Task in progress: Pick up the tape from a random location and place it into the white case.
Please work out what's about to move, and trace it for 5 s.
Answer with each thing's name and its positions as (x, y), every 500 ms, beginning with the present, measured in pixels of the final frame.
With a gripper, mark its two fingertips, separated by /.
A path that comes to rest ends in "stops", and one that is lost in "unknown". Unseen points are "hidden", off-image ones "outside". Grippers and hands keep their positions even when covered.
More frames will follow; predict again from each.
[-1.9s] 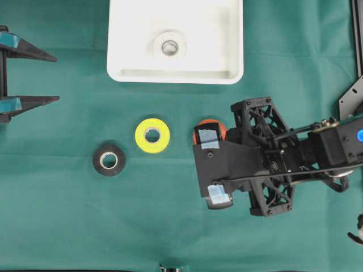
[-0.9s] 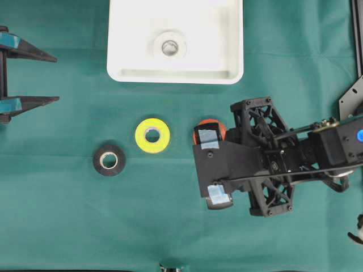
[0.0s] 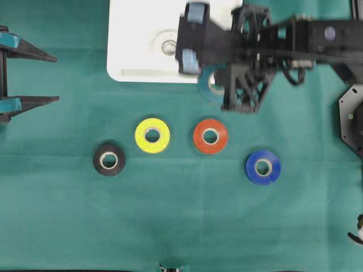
teal tape roll: (216, 83) (227, 23) (227, 17) (212, 12) (208, 9) (208, 17) (209, 27) (210, 37) (211, 41) stops
robot's right gripper: (216, 74)/(220, 59) (227, 16)/(234, 1) (228, 7)/outside (210, 5)/outside outside outside (204, 22)/(210, 10) (206, 33)/(211, 23) (207, 37)/(212, 26) (202, 38)/(219, 6) (213, 19)/outside

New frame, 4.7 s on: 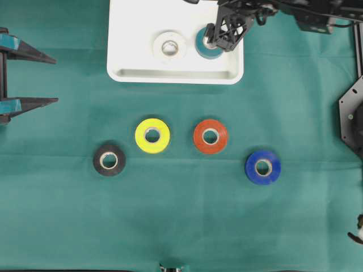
robot's left gripper: (56, 59)/(57, 103) (56, 59)/(57, 103) (56, 60)/(57, 103) (56, 59)/(57, 103) (56, 59)/(57, 103) (56, 59)/(57, 103) (56, 59)/(57, 103) (58, 74)/(54, 118) (59, 92)/(51, 136) (67, 91)/(59, 135) (122, 97)/(114, 142)
robot's right gripper: (204, 32)/outside (217, 12)/outside (197, 53)/(210, 13) (188, 91)/(196, 48) (242, 91)/(247, 47) (280, 109)/(281, 68) (280, 116)/(280, 78) stops

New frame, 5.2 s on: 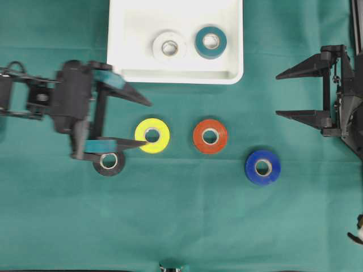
robot's left gripper: (149, 101)/(142, 146) (221, 111)/(215, 156) (237, 114)/(232, 158) (220, 118)/(214, 160) (225, 122)/(218, 164) (224, 123)/(217, 164) (223, 124)/(216, 165) (220, 124)/(215, 163) (214, 129)/(210, 165) (213, 130)/(210, 166) (211, 133)/(207, 166)

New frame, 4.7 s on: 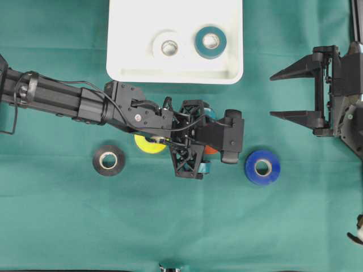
red tape roll: (210, 137) (210, 137) (210, 137) (209, 129) (208, 121) (206, 112) (207, 106) (207, 104) (207, 103) (200, 53) (168, 0)
robot's left gripper: (212, 132)/(208, 166) (210, 141)/(208, 156) (209, 144)/(208, 153) (209, 145)/(208, 155) (208, 142)/(207, 152) (206, 122)/(205, 134) (205, 114)/(204, 126) (205, 113)/(204, 126) (206, 112)/(204, 125) (201, 65)/(201, 78) outside/(176, 5)

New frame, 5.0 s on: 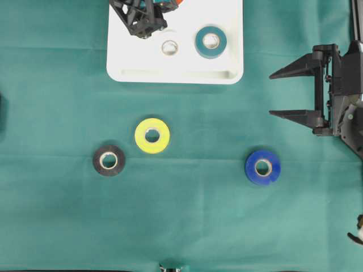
red tape roll: (168, 0) (149, 0) (138, 0) (141, 16) (141, 25) (142, 30) stops
robot's left gripper: outside/(176, 5) outside/(155, 7) outside/(146, 4) (145, 19)/(148, 28) (146, 32)/(149, 41) (144, 21)/(154, 50) (144, 17)/(156, 51) outside/(158, 29) outside/(157, 28) (158, 54)/(159, 98) (157, 67)/(155, 112)

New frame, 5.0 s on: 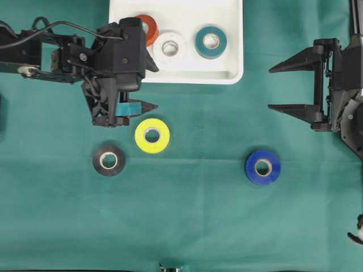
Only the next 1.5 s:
robot's left gripper: (157, 67)/(156, 112) (134, 58)/(133, 106) (111, 55)/(109, 103) (103, 57)/(102, 104)

